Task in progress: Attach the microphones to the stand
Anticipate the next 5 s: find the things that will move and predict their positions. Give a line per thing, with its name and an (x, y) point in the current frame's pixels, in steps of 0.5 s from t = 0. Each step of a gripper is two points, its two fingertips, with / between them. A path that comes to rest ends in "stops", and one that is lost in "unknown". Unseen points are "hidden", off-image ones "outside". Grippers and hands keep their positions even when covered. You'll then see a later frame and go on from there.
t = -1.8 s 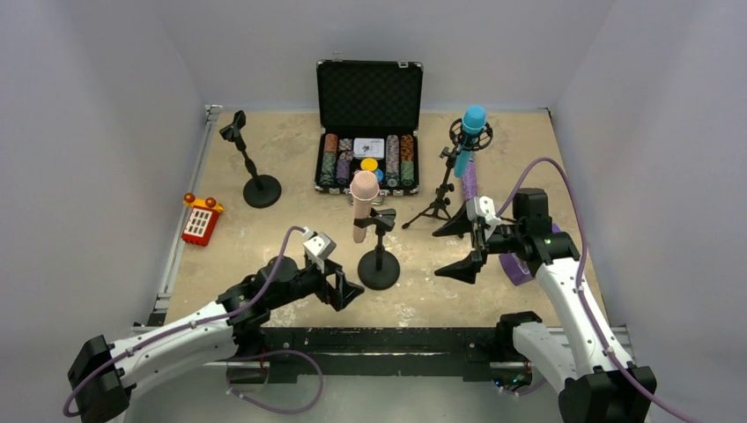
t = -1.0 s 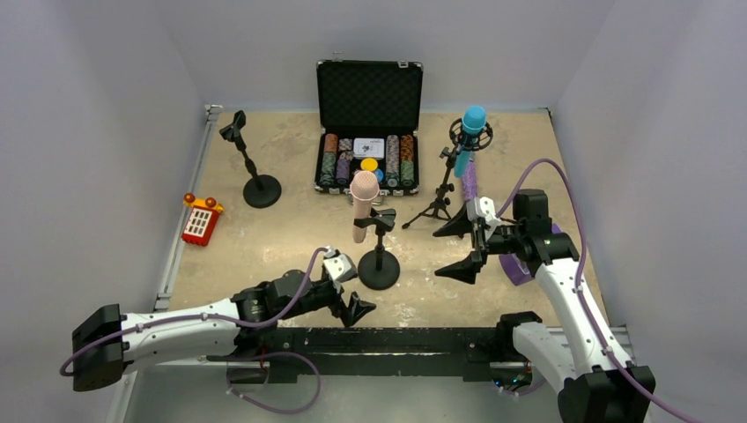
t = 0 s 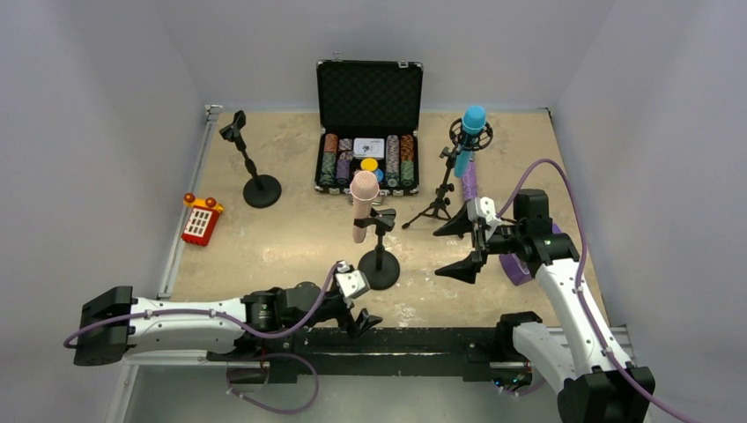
pink microphone: (363, 203) (363, 203) (363, 203) (363, 203) (363, 203) (367, 203) (363, 203) (293, 172) (270, 138) stops
black round-base microphone stand: (378, 255) (378, 255) (378, 255) (378, 255) (378, 255) (381, 254) (374, 252) (330, 226) (305, 205) stops
robot's left gripper: (366, 284)/(382, 317) (370, 283)/(385, 316) (372, 280)/(388, 313) (368, 257)/(392, 285) (362, 239)/(388, 254) (380, 238)/(399, 248) (382, 236)/(392, 241) (324, 206)/(334, 208) (297, 186)/(306, 188) (301, 183)/(310, 184) (282, 186)/(314, 188)

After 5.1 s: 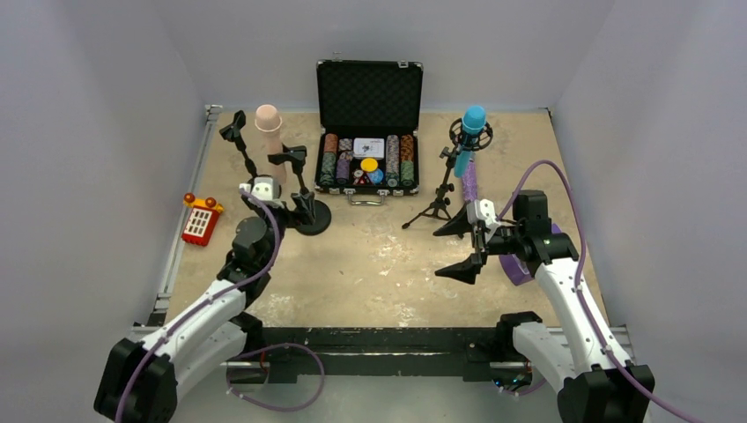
robot's left gripper: (279, 190)/(311, 192) (275, 214)/(307, 216) (267, 223)/(301, 227) (260, 226)/(295, 231) (248, 225)/(285, 226) (240, 216)/(278, 217) (230, 208)/(268, 203) (233, 202)/(269, 195) (235, 200)/(270, 194) (239, 202)/(274, 197) (241, 198)/(276, 193)

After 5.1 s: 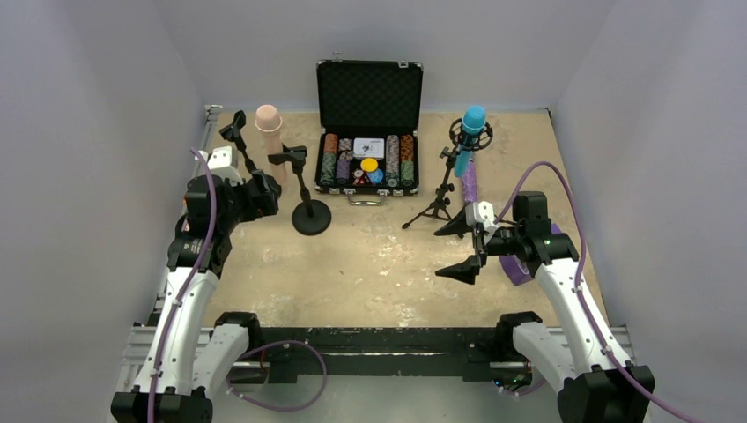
black round-base microphone stand: (253, 169) (253, 169) (253, 169) (253, 169) (253, 169) (253, 169) (249, 171) (246, 191) (269, 227) (307, 255) (345, 273)
robot's left gripper: (241, 197)/(276, 192) (242, 186)/(277, 182) (236, 163)/(271, 156) (214, 171)/(252, 163) (222, 159)/(250, 150) (228, 153)/(250, 150) (246, 147)/(247, 147) (226, 168)/(229, 168) (258, 206)/(261, 207) (301, 234)/(303, 236) (351, 252)/(352, 254)

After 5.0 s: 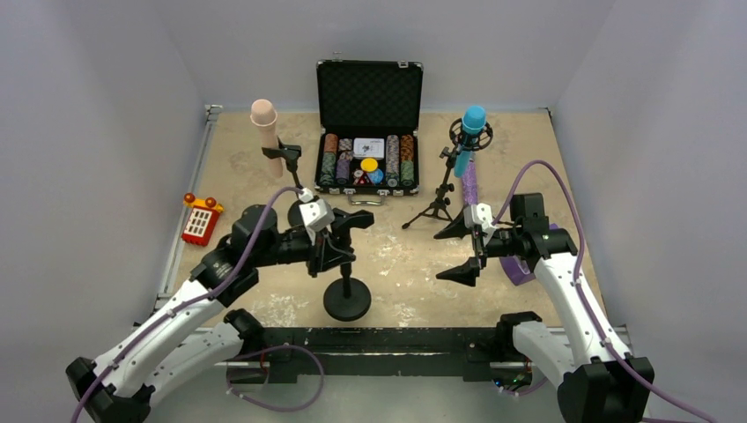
black round-base microphone stand: (348, 275) (364, 263) (365, 269) (363, 276) (361, 284) stops
robot's left gripper: (354, 252)/(355, 254) (375, 242)/(376, 244) (376, 250)/(377, 252) (369, 247)/(376, 259) (354, 245)/(366, 268) (329, 245)/(348, 277) (315, 245)/(335, 277) stops
robot's right gripper: (436, 275)/(434, 237) (436, 274)/(435, 237) (436, 274)/(435, 237) (437, 274)/(435, 237) (437, 274)/(435, 237) (437, 274)/(435, 237) (440, 274)/(440, 237) (449, 279)/(451, 240) (457, 271)/(466, 235) (472, 244)/(489, 213) (476, 226)/(496, 199)

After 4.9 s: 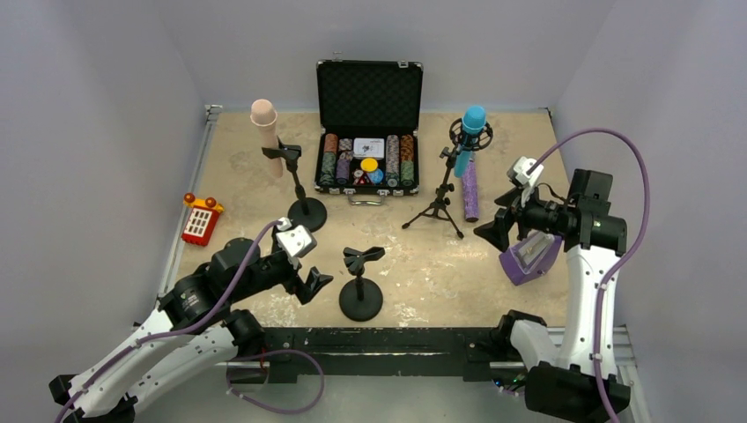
purple glitter microphone: (469, 185) (469, 185) (469, 185) (469, 185) (469, 185) (469, 185) (469, 185) (470, 188) (472, 201) (473, 213) (473, 213)
robot's right gripper: (476, 230)/(496, 202) (477, 217)/(498, 193) (481, 198)/(503, 185) (477, 192)/(499, 190) (472, 194)/(494, 200) (466, 195)/(486, 200) (467, 199)/(481, 202) (471, 201)/(480, 202) (474, 221)/(483, 222) (472, 232)/(486, 233) (472, 229)/(485, 230)

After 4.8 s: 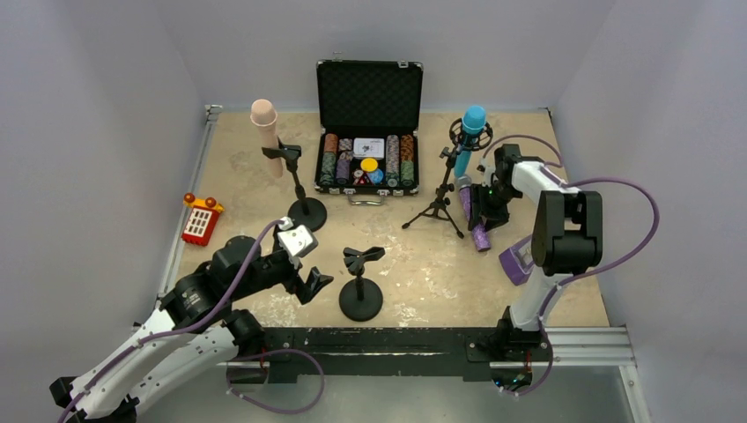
purple glitter microphone: (473, 213) (473, 213) (470, 212) (473, 210) (491, 177) (508, 155) (514, 121) (503, 95) (414, 149) (398, 166) (393, 168)
robot's left gripper: (312, 245)/(333, 277) (311, 245)/(332, 277) (311, 245)/(332, 277) (311, 245)/(332, 277) (311, 245)/(332, 277) (311, 245)/(332, 277) (305, 242)/(327, 274) (293, 221)/(318, 249) (364, 169)/(383, 183) (385, 149)/(397, 152) (394, 147)/(404, 151)
robot's right gripper: (472, 229)/(486, 230) (472, 229)/(484, 230) (468, 231)/(482, 232) (470, 231)/(481, 232) (497, 187)/(509, 189) (506, 170)/(518, 174) (524, 133)/(537, 136) (511, 119)/(522, 118) (443, 172)/(445, 161) (425, 189)/(425, 178) (423, 205)/(421, 180)

